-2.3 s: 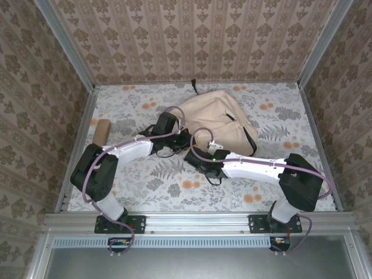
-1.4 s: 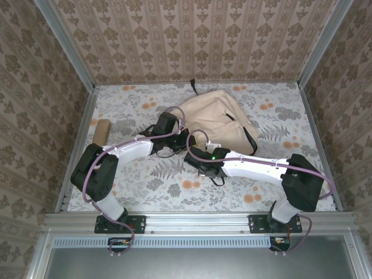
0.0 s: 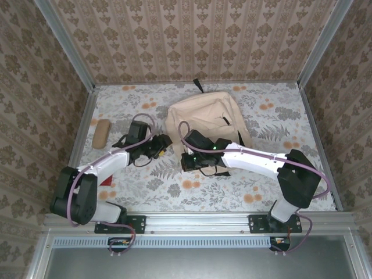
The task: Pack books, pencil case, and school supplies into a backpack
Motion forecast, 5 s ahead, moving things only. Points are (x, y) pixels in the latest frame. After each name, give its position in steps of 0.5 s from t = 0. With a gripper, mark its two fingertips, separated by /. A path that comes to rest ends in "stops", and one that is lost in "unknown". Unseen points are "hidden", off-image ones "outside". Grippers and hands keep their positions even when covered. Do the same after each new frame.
beige backpack: (208, 129) (209, 129) (210, 129) (212, 129) (210, 130) (207, 131) (202, 130) (200, 129) stops
robot's left gripper: (167, 148)/(172, 142) (185, 151)/(190, 145) (189, 148)/(189, 148) (190, 147)/(190, 147) (189, 147)/(189, 147) (184, 142)/(184, 142) (154, 137)/(161, 130) (161, 150)/(168, 138) (172, 152)/(177, 145) (174, 147)/(174, 147) (169, 146)/(169, 145)
robot's right gripper: (182, 164)/(183, 164) (189, 170)/(189, 170) (195, 170)/(195, 170) (204, 164)/(204, 164) (210, 163)/(210, 163) (217, 161)/(217, 161) (180, 158)/(181, 158) (170, 156)/(170, 156) (176, 163)/(176, 163) (192, 161)/(192, 161) (210, 162)/(211, 161)

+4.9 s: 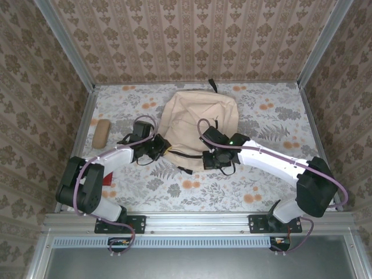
beige backpack: (199, 129) (196, 129) (193, 129) (190, 129) stops
robot's left gripper: (170, 146)/(171, 146) (156, 147)/(162, 139) (159, 151)/(166, 140) (165, 149)/(166, 147) (163, 152)/(164, 152) (161, 154)/(162, 154) (151, 154)/(158, 146) (163, 160)/(172, 151) (174, 162)/(181, 151) (174, 160)/(175, 159) (172, 165)/(172, 164)
robot's right gripper: (208, 162)/(208, 162) (192, 164)/(193, 164) (172, 161)/(172, 161) (178, 163)/(179, 163) (199, 158)/(199, 158) (204, 153)/(205, 153) (192, 161)/(192, 160) (191, 156)/(192, 156) (193, 160)/(193, 160) (197, 160)/(197, 160) (201, 155)/(201, 155)

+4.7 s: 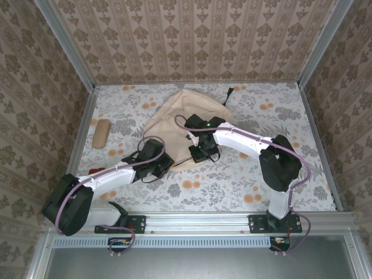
beige backpack: (188, 129) (188, 129) (189, 130) (198, 137) (202, 139) (202, 139) (202, 141) (198, 147) (195, 151) stops
robot's left gripper: (172, 163)/(173, 162) (172, 165)/(172, 164) (166, 165)/(173, 157) (157, 149)/(169, 141) (160, 141)/(176, 134) (184, 145)/(192, 143) (177, 158)/(185, 157) (170, 169)/(179, 167) (192, 135)/(205, 134) (214, 141)/(223, 142) (214, 142)/(219, 143)
robot's right gripper: (198, 158)/(198, 158) (204, 152)/(205, 152) (212, 150)/(212, 150) (234, 155)/(235, 155) (226, 142)/(241, 144) (205, 148)/(216, 150) (202, 159)/(214, 159) (200, 168)/(212, 167) (222, 136)/(236, 141) (234, 141)/(247, 148) (235, 142)/(247, 149)

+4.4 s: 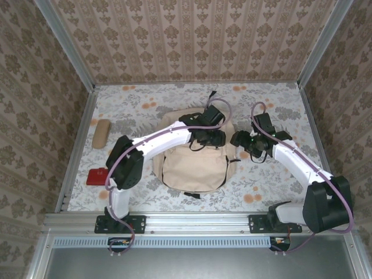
robot's left gripper: (213, 140)/(223, 140) (214, 142)/(220, 143) (216, 142)/(216, 142) (217, 140)/(217, 140) (215, 141)/(215, 141) (194, 142)/(194, 142) (169, 141)/(169, 141) (158, 143)/(164, 143) (119, 135)/(137, 127) (90, 134)/(108, 123) (91, 137)/(107, 126)
robot's right gripper: (233, 140)/(246, 147) (234, 142)/(247, 149) (234, 143)/(246, 150) (222, 142)/(228, 147) (220, 143)/(221, 145) (223, 144)/(224, 144) (225, 145)/(225, 145) (229, 145)/(229, 145) (227, 140)/(240, 146) (226, 138)/(241, 145) (225, 136)/(240, 142)

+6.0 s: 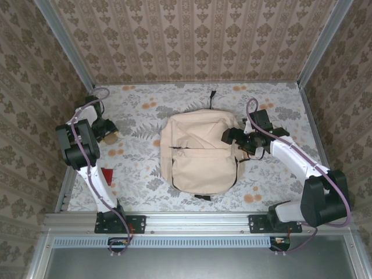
beige backpack: (202, 152) (202, 152) (202, 152) (202, 152) (202, 152) (202, 152) (202, 152) (202, 152) (202, 151) (186, 153) (180, 151)
tan pencil case: (105, 131) (144, 131) (182, 132) (198, 138) (211, 139) (226, 135) (234, 137) (237, 143) (237, 142) (219, 143) (210, 142)
robot's left gripper: (105, 139)/(114, 133) (121, 134)/(131, 129) (176, 134)/(187, 136) (195, 140)/(204, 145) (196, 142)/(205, 148) (189, 138)/(204, 143) (195, 139)/(204, 137) (201, 140)/(203, 139) (199, 128)/(199, 128) (169, 131)/(169, 131) (174, 136)/(174, 136)
robot's right gripper: (223, 138)/(238, 145) (223, 138)/(238, 145) (216, 131)/(229, 138) (210, 126)/(218, 133) (206, 128)/(210, 131) (231, 123)/(235, 126) (244, 132)/(248, 134) (245, 136)/(248, 138) (245, 134)/(249, 137) (225, 134)/(228, 136) (215, 134)/(218, 136)

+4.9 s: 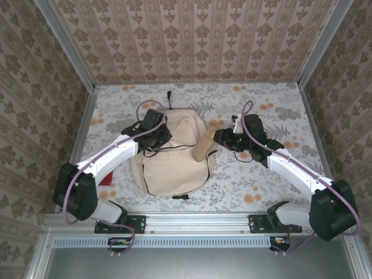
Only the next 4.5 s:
beige backpack: (173, 154) (206, 141) stops
tan pencil case: (205, 144) (227, 135) (230, 126) (223, 128) (217, 131) (212, 133) (208, 133) hidden hidden hidden
robot's left gripper: (168, 136)/(168, 136) (202, 122)/(202, 122) (205, 122)/(205, 122) (204, 122)/(204, 122) (202, 122)/(203, 122) (203, 123)/(204, 123) (204, 125)/(204, 125) stops
robot's right gripper: (213, 135)/(216, 136) (234, 128)/(238, 130) (239, 120)/(241, 123) (227, 121)/(229, 125) (218, 124)/(220, 131) (222, 130)/(224, 135) (212, 127)/(213, 131) (213, 129)/(214, 133) (210, 126)/(213, 132) (213, 134)/(215, 137)

